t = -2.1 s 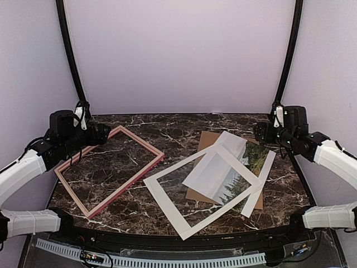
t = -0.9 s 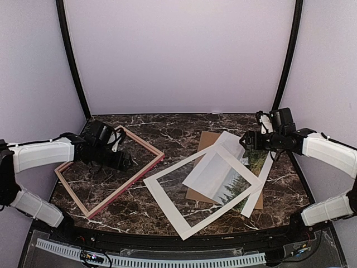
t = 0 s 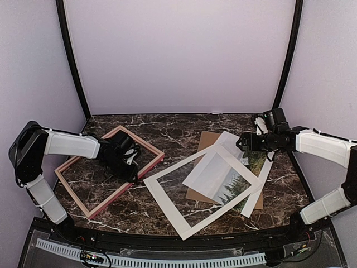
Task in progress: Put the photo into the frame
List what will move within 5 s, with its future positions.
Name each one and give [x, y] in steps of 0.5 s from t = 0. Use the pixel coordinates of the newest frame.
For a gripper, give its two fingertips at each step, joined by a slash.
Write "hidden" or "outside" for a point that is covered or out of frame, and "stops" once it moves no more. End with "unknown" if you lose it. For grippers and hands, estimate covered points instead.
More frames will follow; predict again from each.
pink wooden picture frame: [108, 167] [125, 174] [131, 173] [127, 167] stops
white mat border: [202, 187] [213, 190] [221, 192] stops
clear plastic sheet: [205, 183] [216, 184] [223, 184] [225, 185] [225, 185] [225, 185] [225, 185] [225, 184] [226, 182] [226, 175] [224, 161]
robot's left gripper: [132, 179]/[138, 181] [155, 179]/[161, 180] [171, 176]/[177, 176] [159, 165]/[171, 164] [172, 158]/[186, 162] [191, 179]/[203, 185] [191, 182]/[203, 187] [191, 182]/[203, 187] [191, 182]/[203, 187] [187, 179]/[200, 186] [173, 141]/[186, 148]
robot's right gripper: [236, 144]/[254, 145] [238, 146]/[256, 147] [240, 150]/[259, 152] [256, 161]/[274, 169] [260, 170]/[277, 179] [258, 170]/[273, 180] [258, 169]/[271, 179] [257, 165]/[268, 173] [257, 168]/[263, 171] [258, 154]/[258, 154] [253, 131]/[253, 131]

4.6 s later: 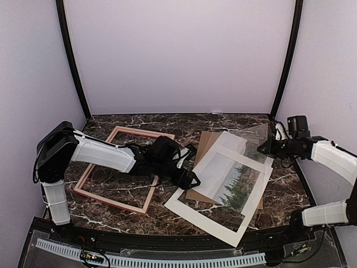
clear plastic sheet: [226, 172] [224, 158] [222, 146] [223, 145] [222, 142] [222, 139] [221, 138] [218, 131] [218, 127] stops
robot's left gripper: [186, 176]/[199, 184] [171, 139]/[185, 146] [181, 138]/[188, 142] [182, 139]/[185, 140] [186, 134]/[189, 136] [190, 132]/[191, 133] [187, 137]/[187, 137] [185, 127]/[185, 127] [184, 125]/[184, 124] stops
robot's right gripper: [258, 149]/[258, 149] [253, 128]/[253, 128] [250, 117]/[250, 117] [249, 117]/[249, 117] [249, 112]/[249, 112] [250, 110]/[250, 110] [252, 110]/[252, 110] [251, 110]/[252, 111] [250, 112]/[252, 115] [250, 114]/[251, 117] [247, 118]/[248, 119]

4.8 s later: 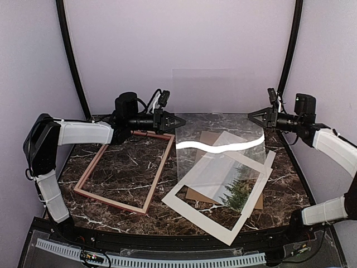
pink wooden picture frame: [127, 167] [127, 167] [127, 167] [127, 167] [127, 167] [135, 170] [148, 174] [165, 184] [164, 183] [161, 180] [155, 174]
white mat border: [219, 190] [219, 190] [219, 190] [219, 190] [219, 190] [226, 189] [236, 187] [249, 185] [249, 185] [246, 186] [244, 186]
clear plastic sheet: [218, 127] [224, 127] [229, 126] [234, 122] [234, 117] [233, 117] [232, 118] [227, 130] [225, 131] [222, 132] [221, 135]
landscape photo: [231, 172] [231, 172] [231, 172] [231, 172] [231, 172] [234, 172] [237, 171] [247, 170] [248, 170] [246, 169] [246, 167]
brown backing board: [227, 169] [227, 169] [227, 169] [227, 169] [227, 169] [229, 169] [232, 169] [244, 169] [244, 169] [243, 168] [242, 166]
robot's left gripper: [184, 123]/[184, 123] [184, 125]/[184, 125] [171, 123]/[174, 118] [109, 125]/[122, 119] [91, 151]/[106, 147] [97, 160]/[107, 157] [111, 169]/[120, 168] [127, 180]/[135, 178] [124, 176]/[134, 175] [125, 170]/[130, 170] [117, 166]/[121, 166]
robot's right gripper: [248, 116]/[249, 118] [247, 118]/[247, 119] [247, 118]/[247, 118] [250, 106]/[250, 106] [251, 101]/[251, 101] [250, 101]/[250, 101] [250, 103]/[250, 103] [242, 109]/[242, 109] [236, 110]/[236, 110] [236, 110]/[236, 110] [234, 113]/[234, 113]

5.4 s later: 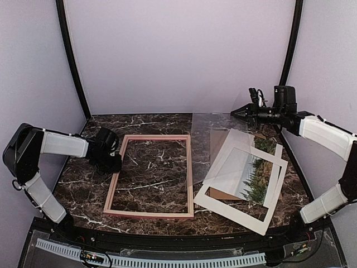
pink wooden picture frame: [152, 175] [152, 181] [153, 181] [152, 182] [151, 183] stops
clear plastic sheet: [219, 136] [206, 136] [176, 137] [161, 159] [150, 177] [150, 178] [150, 180] [150, 182] stops
robot's left gripper: [117, 170]/[121, 169] [115, 175]/[122, 174] [103, 154]/[117, 150] [77, 139]/[93, 133] [85, 150]/[103, 144] [98, 158]/[115, 154] [101, 166]/[118, 161] [102, 166]/[119, 161] [102, 166]/[119, 161] [103, 167]/[119, 161] [112, 166]/[128, 161]
robot's right gripper: [231, 115]/[231, 115] [218, 114]/[218, 114] [183, 113]/[183, 113] [158, 135]/[158, 135] [171, 163]/[171, 163] [172, 167]/[172, 167] [173, 169]/[173, 169] [174, 173]/[174, 173] [173, 173]/[173, 173] [170, 172]/[173, 174] [168, 171]/[173, 175]

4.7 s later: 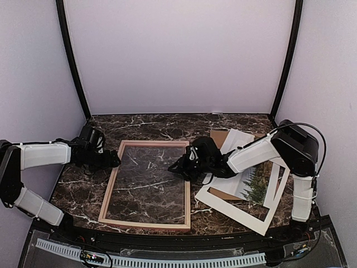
robot's left gripper: [104, 167]/[121, 162] [124, 163]/[139, 159] [144, 172]/[157, 166] [145, 179]/[158, 173] [143, 180]/[157, 174] [143, 180]/[156, 174] [142, 180]/[156, 174] [142, 174]/[156, 169] [131, 154]/[148, 152] [120, 157]/[138, 155] [108, 165]/[125, 164]
robot's right gripper: [168, 170]/[172, 174] [168, 172]/[173, 176] [168, 173]/[174, 177] [168, 173]/[175, 178] [170, 174]/[177, 178] [173, 172]/[182, 176] [179, 164]/[188, 166] [179, 153]/[189, 154] [184, 158]/[193, 159] [182, 163]/[190, 164] [185, 164]/[190, 164]

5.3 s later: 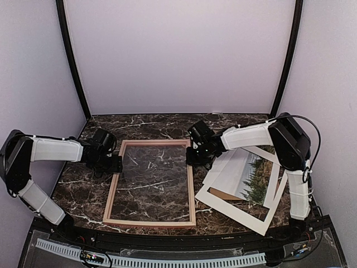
pink wooden picture frame: [152, 182] [153, 182] [154, 181] [158, 177] [158, 176] [158, 176] [156, 176] [146, 176] stops
clear plastic sheet: [152, 181] [153, 181] [154, 180] [158, 177] [158, 176] [158, 176] [156, 176] [146, 176] stops
robot's left gripper: [107, 169]/[122, 167] [111, 170]/[121, 169] [114, 164]/[122, 163] [117, 160]/[125, 159] [117, 160]/[125, 159] [117, 160]/[125, 159] [117, 159]/[124, 159] [107, 157]/[115, 156] [111, 141]/[126, 137] [132, 144]/[147, 141] [136, 148]/[151, 145]
robot's right gripper: [187, 162]/[193, 162] [186, 161]/[193, 161] [190, 158]/[196, 159] [190, 146]/[197, 147] [192, 146]/[199, 146] [191, 146]/[198, 146] [192, 142]/[200, 143] [218, 140]/[226, 141] [245, 155]/[256, 158] [261, 154]/[272, 161] [241, 148]/[251, 153]

